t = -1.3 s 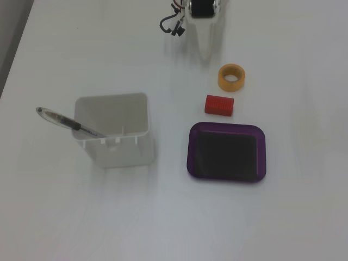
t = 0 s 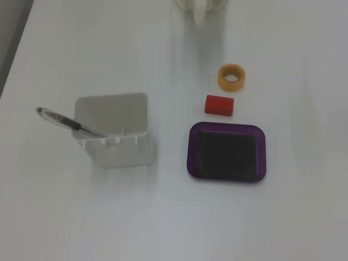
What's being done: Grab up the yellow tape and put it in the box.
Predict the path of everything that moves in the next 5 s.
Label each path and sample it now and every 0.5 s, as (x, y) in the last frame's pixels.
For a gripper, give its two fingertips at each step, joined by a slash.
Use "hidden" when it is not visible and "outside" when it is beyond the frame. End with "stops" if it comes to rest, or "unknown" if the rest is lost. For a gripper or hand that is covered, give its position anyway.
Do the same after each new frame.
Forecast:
yellow tape roll: (232, 77) (232, 77) (232, 77) (232, 77) (227, 67) (259, 48) (215, 131) (212, 143) (212, 149) stops
gripper: (202, 32)/(202, 32) (224, 46)/(230, 53) (226, 59)/(231, 65) (225, 63)/(230, 70) (225, 59)/(225, 59) (249, 48)/(249, 48) (212, 122)/(212, 122) (212, 134)/(212, 134) (208, 132)/(210, 135) (209, 45)/(210, 46) outside

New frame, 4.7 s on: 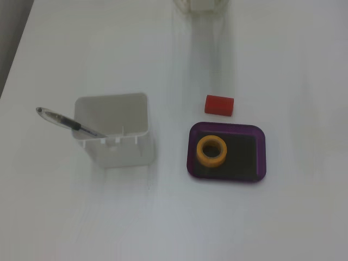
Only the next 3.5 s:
gripper: (208, 1)/(209, 0) (204, 15)/(204, 15) (202, 48)/(201, 50) stops

